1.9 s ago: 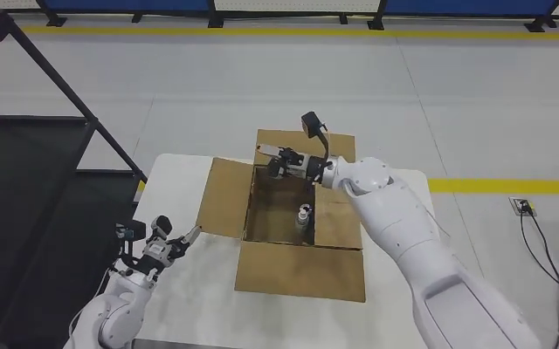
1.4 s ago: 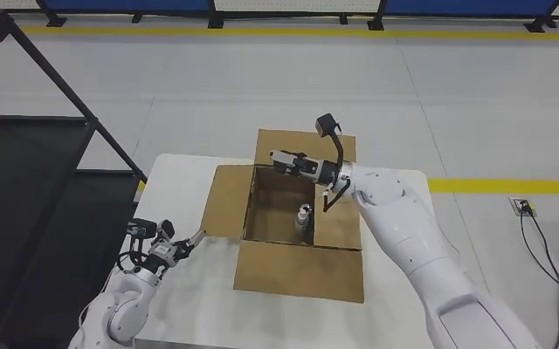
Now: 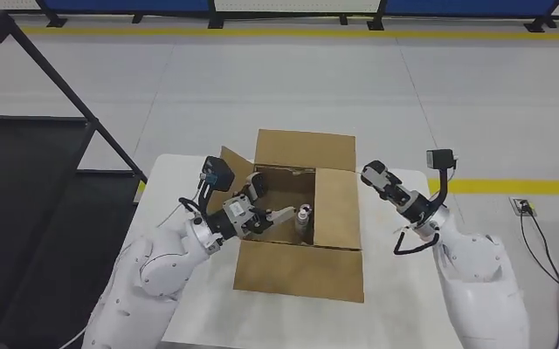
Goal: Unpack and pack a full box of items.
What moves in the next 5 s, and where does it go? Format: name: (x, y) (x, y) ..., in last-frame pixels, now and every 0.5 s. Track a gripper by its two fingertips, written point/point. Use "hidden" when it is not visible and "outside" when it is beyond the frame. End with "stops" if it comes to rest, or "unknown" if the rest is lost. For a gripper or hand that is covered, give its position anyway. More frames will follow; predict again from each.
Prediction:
robot's left gripper: (262, 177)/(295, 212) (286, 197)/(314, 219) (305, 228)/(335, 235) (318, 227)/(347, 233) (334, 216)/(365, 230) (360, 208)/(395, 226) (376, 215)/(414, 230) (377, 223)/(417, 235) (382, 222)/(423, 234) (371, 193)/(407, 203) (315, 145)/(346, 156)
robot's right gripper: (365, 172)/(366, 167) (390, 164)/(387, 162) (420, 167)/(414, 167) (437, 166)/(427, 167) (450, 162)/(436, 163) (503, 161)/(477, 162) (533, 169)/(500, 170) (529, 167)/(498, 170) (525, 169)/(495, 174) (531, 159)/(498, 165) (499, 129)/(480, 135)

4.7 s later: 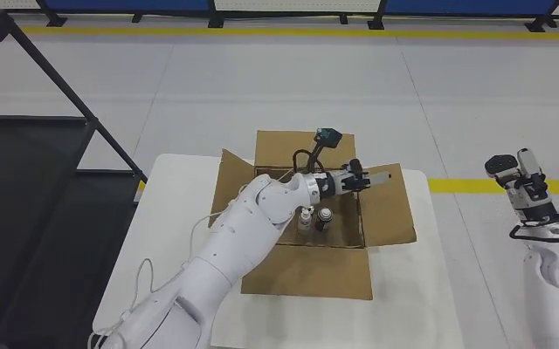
dark blue spray can: (323, 220) (323, 220) (323, 220) (323, 220) (323, 220) (323, 220) (326, 211) (363, 176) (411, 200) (422, 221) (416, 229)
robot's left gripper: (356, 167)/(390, 176) (268, 154)/(299, 170) (228, 166)/(256, 183) (176, 165)/(182, 163) (155, 172)/(152, 167) stops
robot's right gripper: (529, 150)/(497, 156) (431, 127)/(438, 131) (386, 133)/(405, 135) (323, 212)/(347, 166) (316, 233)/(331, 188) (316, 233)/(329, 200) (320, 212)/(324, 202) (356, 178)/(365, 168) (439, 186)/(454, 182) (417, 223)/(428, 218) (409, 228)/(421, 222)

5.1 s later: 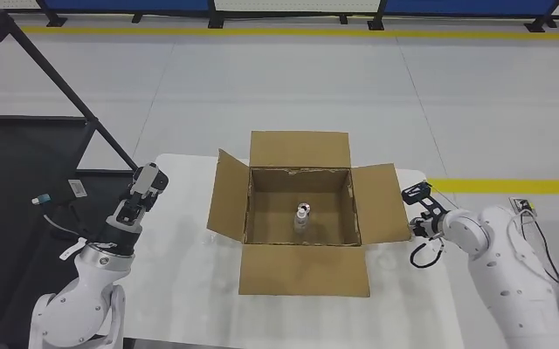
clear plastic bottle: (300, 221) (300, 221) (300, 221) (300, 221) (300, 221) (303, 201) (351, 197) (428, 210) (432, 256) (422, 255) (418, 256)
small brown can: (304, 213) (304, 213) (304, 213) (304, 213) (304, 212) (306, 206) (307, 200) stops
robot's right gripper: (406, 229)/(424, 220) (415, 203)/(466, 190) (331, 200)/(368, 161) (290, 231)/(315, 196) (289, 234)/(310, 206) (297, 210)/(302, 203) (337, 186)/(344, 179) (422, 212)/(433, 206) (425, 255)/(435, 252) (414, 256)/(422, 252) (402, 260)/(440, 247)

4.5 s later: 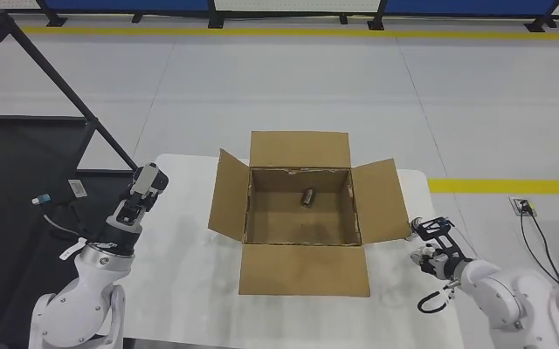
robot's right gripper: (414, 256)/(422, 252) (402, 260)/(440, 247) (398, 210)/(462, 190) (289, 202)/(330, 171) (278, 208)/(319, 190) (278, 209)/(321, 205) (279, 197)/(320, 201) (291, 198)/(317, 200) (294, 200)/(316, 201) (304, 202)/(308, 203) (299, 206)/(299, 206)

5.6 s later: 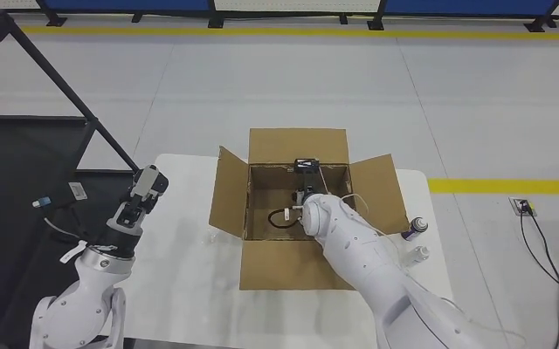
robot's left gripper: (156, 174)/(152, 169) (151, 175)/(147, 170) (148, 174)/(144, 169) (156, 180)/(158, 176) (159, 218)/(169, 221) (191, 237)/(213, 240) (215, 224)/(241, 225) (229, 219)/(229, 218) (228, 223)/(229, 223) (224, 229)/(224, 229) (220, 232)/(221, 232)
robot's right gripper: (296, 190)/(301, 190) (301, 191)/(321, 191) (287, 193)/(318, 193) (284, 192)/(324, 190) (280, 187)/(316, 179) (275, 187)/(309, 171) (292, 189)/(327, 173) (296, 188)/(330, 175) (290, 199)/(324, 179) (286, 214)/(319, 188) (279, 220)/(315, 198)

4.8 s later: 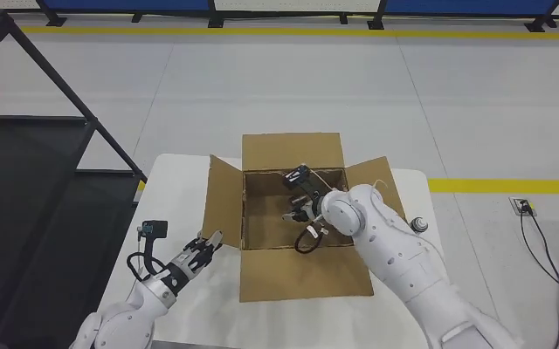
robot's left gripper: (219, 231)/(220, 231) (221, 234)/(221, 234) (219, 235)/(220, 235) (222, 241)/(222, 242) (224, 250)/(224, 250) (224, 251)/(225, 251) (228, 252)/(228, 253) (230, 255)/(231, 255) (231, 256)/(232, 256) (228, 249)/(228, 249) (224, 243)/(225, 243)
robot's right gripper: (281, 220)/(316, 196) (276, 218)/(314, 199) (275, 216)/(313, 200) (274, 216)/(311, 201) (274, 218)/(311, 200) (280, 217)/(300, 206) (270, 219)/(308, 203) (269, 214)/(307, 201) (281, 209)/(298, 204) (279, 208)/(293, 203) (287, 211)/(300, 204)

